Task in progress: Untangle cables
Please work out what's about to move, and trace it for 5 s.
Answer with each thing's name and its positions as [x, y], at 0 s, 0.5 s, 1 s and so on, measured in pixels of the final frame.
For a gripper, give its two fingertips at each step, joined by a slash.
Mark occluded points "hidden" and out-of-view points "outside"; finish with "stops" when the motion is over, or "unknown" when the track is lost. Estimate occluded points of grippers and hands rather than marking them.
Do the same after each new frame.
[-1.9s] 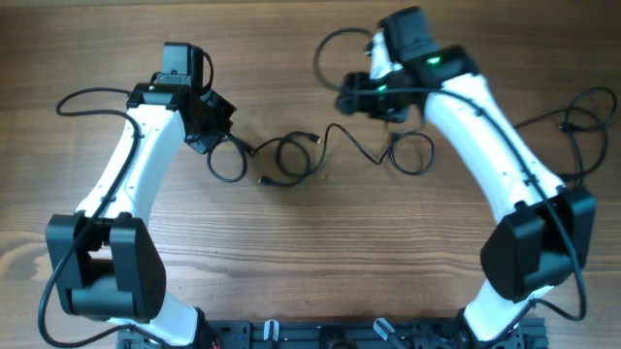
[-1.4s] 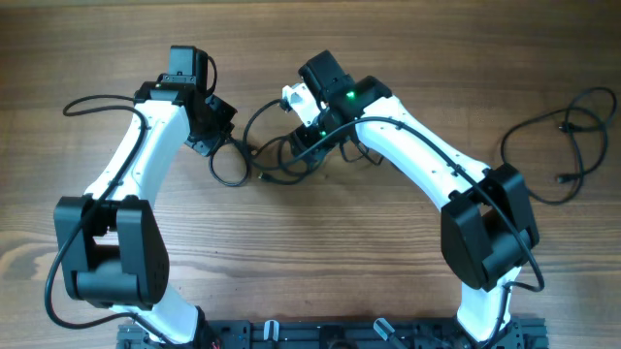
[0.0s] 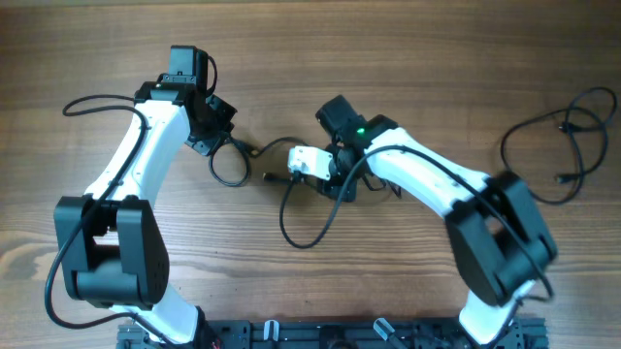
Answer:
black cable with small coil: [351, 169] [319, 159] [307, 144] [445, 62] [540, 85] [572, 44] [536, 41] [540, 38] stops
short black looped cable: [261, 160] [259, 158] [260, 156] [261, 158] [261, 158] [261, 157] [261, 156] [284, 146] [284, 146] [284, 146] [328, 109]
robot's left gripper: [226, 133]/[226, 133] [226, 132]/[226, 132] [226, 133]/[226, 133] [226, 133]/[226, 133] [226, 131]/[226, 131] [226, 128]/[226, 128] [225, 127]/[226, 126] [270, 117]/[288, 102] [184, 132]/[209, 92] [168, 153]/[190, 110] [197, 148]/[225, 110]
robot's right gripper: [320, 190]/[320, 189] [263, 146]/[263, 145] [262, 94]/[262, 94] outside outside outside [541, 37]/[583, 58] [416, 17]/[439, 20] [337, 80]/[361, 74] [251, 140]/[266, 134] [317, 74]/[317, 74]

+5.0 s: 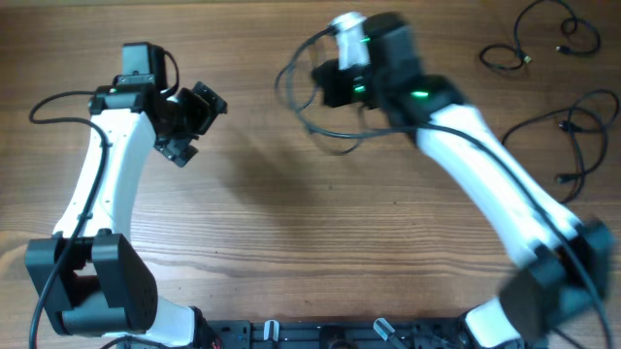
short black looped cable: [328, 109] [545, 160] [586, 192] [586, 209] [582, 218] stops
robot's left gripper: [197, 148]/[225, 110] [218, 140]/[249, 106] stops
robot's right gripper: [317, 74]/[317, 74] [564, 88]/[564, 88] outside outside [561, 83]/[588, 124] [397, 113]/[448, 97] [400, 126]/[452, 112] [430, 122]/[489, 98] [411, 190]/[464, 158] [394, 209]/[439, 178] [394, 209]/[439, 178]

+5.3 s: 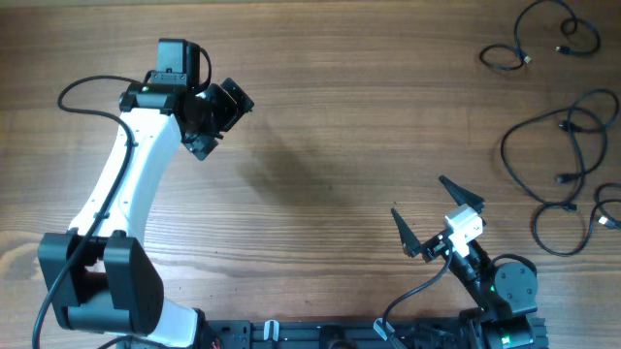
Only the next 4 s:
robot's left gripper: [217, 140]/[249, 106] [202, 100]/[245, 79] [178, 137]/[226, 133] [160, 172]/[209, 168] [162, 182]/[209, 178] [168, 187]/[213, 183] stops

